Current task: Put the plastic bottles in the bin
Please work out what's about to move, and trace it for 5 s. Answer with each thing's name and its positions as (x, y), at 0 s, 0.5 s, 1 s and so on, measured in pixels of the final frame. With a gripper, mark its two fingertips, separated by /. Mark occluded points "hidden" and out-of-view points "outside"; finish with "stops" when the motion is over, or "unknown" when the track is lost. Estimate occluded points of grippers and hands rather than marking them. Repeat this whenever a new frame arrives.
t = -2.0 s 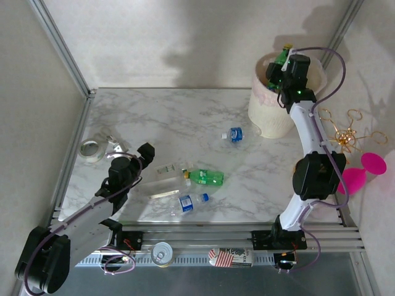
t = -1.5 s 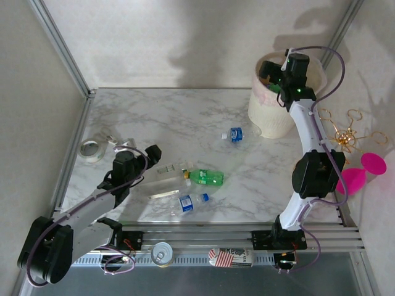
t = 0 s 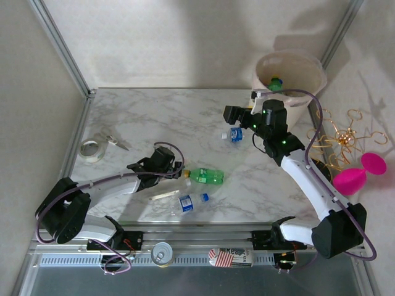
small clear bottle: (175, 170) (173, 168) (172, 168) (171, 167) (173, 156) (182, 136) (189, 144) (189, 145) (216, 121) (260, 84) (280, 77)
robot's left gripper: (155, 162)/(177, 165) (151, 159)/(172, 159) (152, 162)/(173, 162) (155, 165)/(171, 165) (161, 156)/(173, 156) (180, 139)/(190, 141) (188, 146)/(198, 150) (185, 146)/(200, 152) (159, 144)/(179, 146) (141, 149)/(160, 143) (144, 149)/(163, 143)
robot's right gripper: (227, 108)/(247, 108) (227, 110)/(247, 111) (228, 113)/(248, 114) (228, 113)/(247, 114) (220, 116)/(239, 117) (195, 128)/(208, 124) (188, 128)/(195, 126) (188, 128)/(192, 128) (213, 103)/(219, 103) (280, 53)/(290, 55) (297, 53)/(308, 56)

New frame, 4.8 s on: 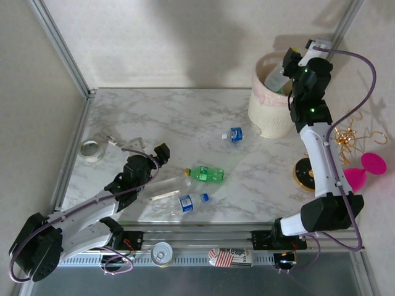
small clear bottle: (278, 75) (281, 80) (285, 86) (288, 90) stops
robot's left gripper: (144, 150)/(162, 144) (145, 150)/(163, 143) (145, 150)/(163, 143) (143, 149)/(162, 143) (137, 149)/(154, 140) (135, 153)/(152, 144) (132, 154)/(148, 145) (134, 155)/(150, 146) (135, 155)/(151, 146) (133, 154)/(148, 144) (130, 155)/(146, 145)
robot's right gripper: (294, 49)/(305, 52) (297, 56)/(308, 59) (294, 55)/(311, 59) (282, 51)/(301, 54) (220, 95)/(238, 94) (218, 123)/(237, 122) (214, 129)/(232, 128) (222, 143)/(241, 143) (230, 143)/(249, 150) (233, 135)/(247, 147) (237, 128)/(249, 141)

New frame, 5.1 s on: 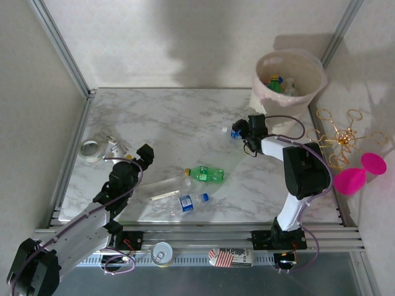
blue-label bottle with white cap: (242, 133) (244, 131) (244, 130) (246, 131) (247, 130) (244, 127) (238, 122) (239, 102) (271, 62) (287, 59) (286, 75)
robot's right gripper: (237, 127)/(249, 141) (241, 124)/(251, 139) (238, 119)/(252, 131) (232, 115)/(250, 118) (237, 128)/(256, 124) (232, 133)/(249, 127) (234, 136)/(246, 132) (229, 106)/(241, 103) (265, 67)/(279, 67) (283, 61)/(297, 63) (277, 69)/(299, 74)

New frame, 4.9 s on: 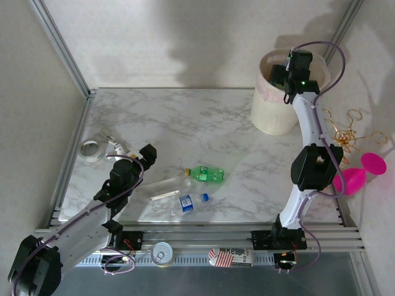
blue-label bottle with white cap: (286, 72) (286, 84) stops
large clear square bottle: (165, 188) (165, 188) (165, 188) (165, 188) (165, 188) (165, 186) (165, 183) (165, 182) (163, 173) (161, 158) (163, 142)
robot's left gripper: (134, 154)/(149, 145) (139, 154)/(155, 145) (155, 168)/(171, 158) (158, 185)/(175, 174) (155, 203)/(171, 188) (153, 195)/(162, 177) (151, 190)/(156, 169) (154, 189)/(158, 171) (154, 187)/(158, 173) (147, 165)/(152, 152) (153, 137)/(161, 129)
robot's right gripper: (277, 71)/(297, 75) (275, 56)/(300, 61) (218, 91)/(240, 88) (204, 119)/(224, 115) (198, 132)/(216, 128) (195, 148)/(212, 143) (194, 156)/(210, 150) (197, 158)/(214, 152) (197, 157)/(214, 150) (191, 161)/(205, 151) (181, 155)/(190, 144)

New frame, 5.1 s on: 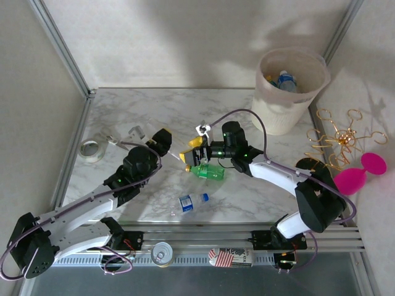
large clear square bottle: (164, 139) (170, 137) (192, 117) (243, 71) (280, 55) (287, 61) (276, 74) stops
clear bottle with blue cap: (188, 203) (188, 203) (188, 203) (188, 203) (188, 203) (188, 203) (188, 203) (188, 203) (189, 202) (188, 201) (191, 193)
robot's left gripper: (157, 136)/(166, 129) (164, 135)/(173, 130) (146, 135)/(158, 125) (133, 156)/(142, 144) (147, 158)/(159, 147) (163, 154)/(178, 145) (165, 152)/(181, 146) (170, 161)/(187, 159) (175, 191)/(193, 196) (177, 203)/(193, 211) (182, 202)/(194, 208)
robot's right gripper: (180, 155)/(188, 145) (178, 155)/(182, 150) (185, 146)/(191, 142) (230, 88)/(243, 87) (278, 65)/(292, 67) (280, 70)/(296, 73) (274, 60)/(299, 64) (220, 96)/(241, 94) (207, 113)/(226, 111) (207, 118)/(226, 115) (206, 119)/(225, 116)

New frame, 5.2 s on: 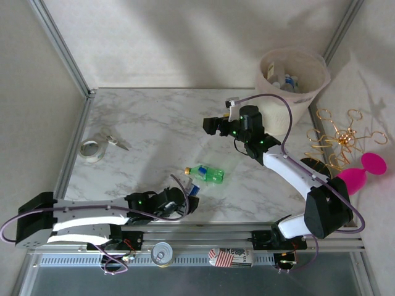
clear bottle with blue cap: (193, 188) (171, 150) (183, 141) (189, 140) (213, 124) (254, 96) (289, 74) (298, 75) (299, 80) (299, 83) (299, 83)
robot's left gripper: (184, 191)/(196, 197) (170, 156)/(181, 156) (185, 145)/(196, 147) (188, 146)/(199, 148) (169, 144)/(186, 144) (150, 154)/(166, 146) (154, 157)/(168, 148) (157, 158)/(171, 149) (158, 158)/(172, 149) (154, 156)/(168, 147) (149, 153)/(163, 144)
robot's right gripper: (205, 120)/(223, 117) (194, 124)/(205, 120) (179, 135)/(188, 128) (180, 134)/(185, 130) (186, 128)/(194, 124) (232, 83)/(245, 82) (293, 59)/(309, 63) (297, 60)/(312, 64) (294, 57)/(320, 63) (297, 48)/(326, 55) (241, 87)/(262, 85)

